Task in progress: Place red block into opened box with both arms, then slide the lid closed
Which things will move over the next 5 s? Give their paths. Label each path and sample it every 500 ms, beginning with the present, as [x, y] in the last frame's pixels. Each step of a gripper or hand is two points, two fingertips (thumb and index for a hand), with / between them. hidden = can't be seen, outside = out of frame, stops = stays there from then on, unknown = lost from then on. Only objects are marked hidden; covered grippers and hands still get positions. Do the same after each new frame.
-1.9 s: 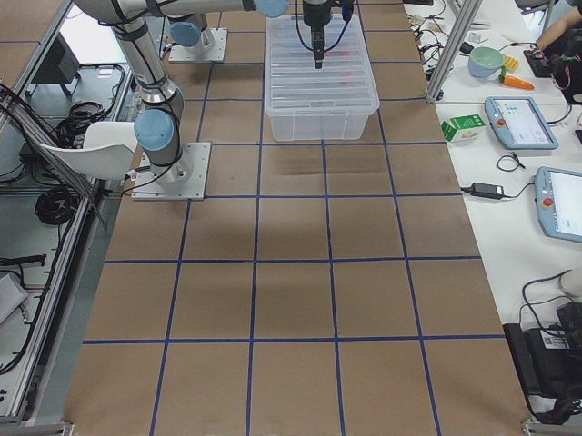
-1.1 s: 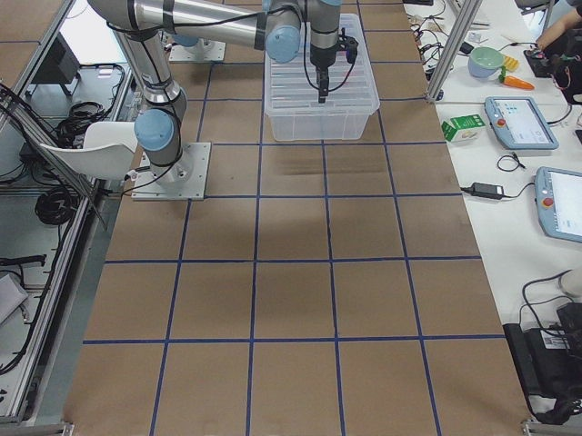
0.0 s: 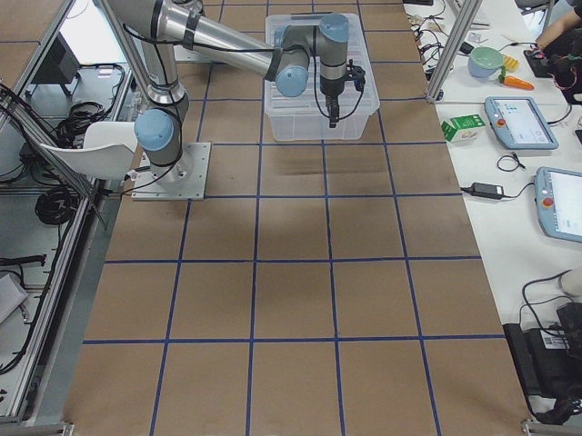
clear ribbed plastic lid: [318, 62] [319, 68] [319, 74] [319, 81] [319, 87] [319, 94] [319, 98] [319, 99] stops
robot's left gripper: outside outside outside [319, 1]/[315, 10] [318, 14]/[314, 22] [317, 23]/[313, 30] [316, 27]/[312, 33] [316, 29]/[314, 32] [325, 9]/[324, 12] outside [324, 0]/[324, 4]
robot's right gripper: [329, 109]/[333, 127] [331, 118]/[335, 137] [333, 125]/[337, 144] [332, 131]/[336, 151] [332, 139]/[336, 159] [330, 148]/[335, 169] [330, 153]/[334, 174] [330, 154]/[334, 175] [330, 155]/[334, 176] [330, 157]/[333, 179] [331, 141]/[334, 163]

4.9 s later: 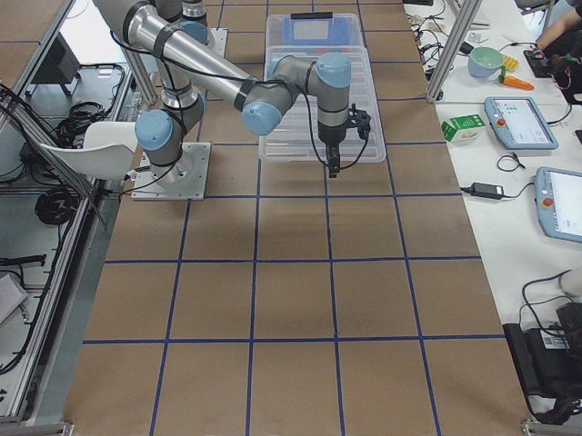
robot's left gripper: outside [318, 19]/[319, 23] [314, 38]/[314, 42] [313, 49]/[313, 53] [313, 57]/[313, 61] [313, 62]/[314, 66] [314, 59]/[314, 66] [316, 46]/[317, 58] [318, 20]/[319, 32] outside/[319, 4] outside
robot's right gripper: [331, 151]/[334, 173] [322, 115]/[325, 138] [321, 86]/[322, 108] [319, 58]/[320, 77] [319, 57]/[320, 75] [320, 57]/[320, 75] [320, 57]/[320, 75] [320, 59]/[321, 77] [320, 60]/[321, 77] [324, 63]/[326, 81] [328, 97]/[333, 118]

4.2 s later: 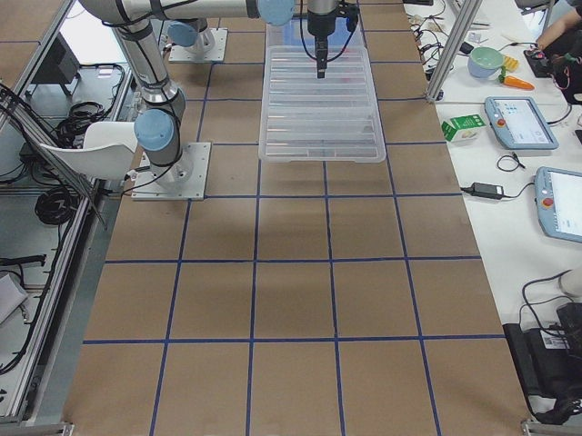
clear ribbed plastic lid: [320, 103] [320, 103] [320, 103] [320, 103] [320, 103] [320, 103] [320, 101] [320, 90] [320, 80] [319, 70] [318, 63]
human hand: [537, 50]/[533, 51] [537, 50]/[533, 51] [537, 50]/[533, 51] [537, 50]/[533, 51] [537, 50]/[533, 51] [537, 50]/[533, 51] [539, 50]/[536, 51] [550, 50]/[552, 53] outside outside outside
robot's left gripper: [318, 10]/[319, 21] outside outside outside outside outside outside outside outside stops
robot's right gripper: [320, 60]/[321, 77] [327, 70]/[330, 89] [326, 111]/[332, 134] [320, 143]/[326, 168] [318, 164]/[322, 188] [316, 166]/[319, 190] [315, 163]/[318, 186] [317, 152]/[320, 174] [320, 136]/[322, 157] [323, 121]/[323, 141] [323, 114]/[325, 134]

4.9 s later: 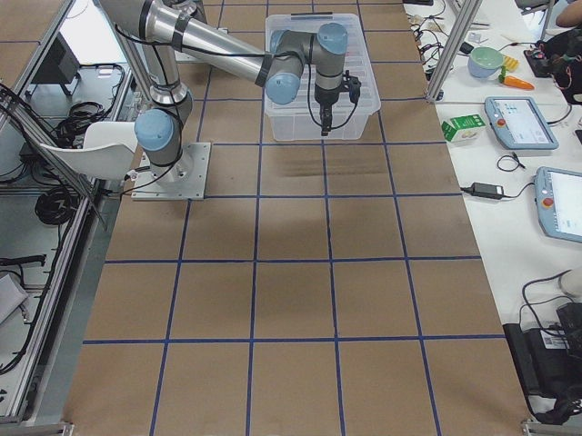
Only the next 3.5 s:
robot's right gripper: [323, 115]/[325, 134] [327, 113]/[329, 132] [320, 88]/[322, 108] [305, 60]/[304, 80] [308, 47]/[309, 65] stops

